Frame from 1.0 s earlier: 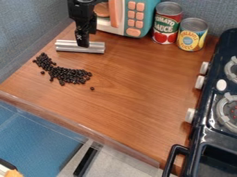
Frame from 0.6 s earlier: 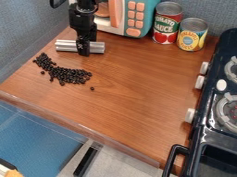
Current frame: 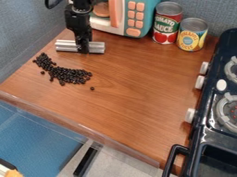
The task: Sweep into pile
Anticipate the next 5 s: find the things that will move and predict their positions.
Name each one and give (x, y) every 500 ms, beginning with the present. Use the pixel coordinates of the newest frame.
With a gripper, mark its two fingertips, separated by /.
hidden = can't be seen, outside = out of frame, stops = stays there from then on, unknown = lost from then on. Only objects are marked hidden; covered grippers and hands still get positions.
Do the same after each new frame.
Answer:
silver metal bar: (80, 47) (70, 41) (63, 42) (61, 49) (58, 52) (54, 51) (55, 48) (58, 44) (59, 44) (60, 49) (60, 53)
black robot gripper: (84, 53)/(88, 44) (73, 47)/(76, 39) (67, 48)/(70, 40) (66, 54)/(68, 46) (64, 57)/(65, 49) (60, 57)/(61, 48) (61, 54)/(62, 45) (63, 50)/(65, 41) (65, 50)/(67, 41) (66, 55)/(67, 47) (66, 59)/(68, 51)

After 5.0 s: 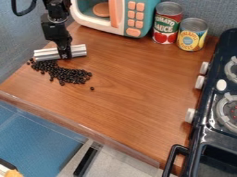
silver metal bar: (60, 53) (59, 58) (59, 59) (61, 53) (62, 46) (58, 45) (55, 45) (61, 46) (74, 47) (87, 49) (94, 51)
dark coffee beans: (62, 72) (61, 74) (61, 76) (61, 77) stops
black robot gripper: (66, 59)/(68, 51) (65, 64)/(67, 56) (66, 65)/(67, 56) (67, 59)/(69, 50) (68, 52)/(70, 43) (64, 51)/(66, 43) (60, 51)/(63, 42) (66, 52)/(69, 43) (78, 54)/(81, 45) (90, 56)/(93, 47) (98, 57)/(101, 48)

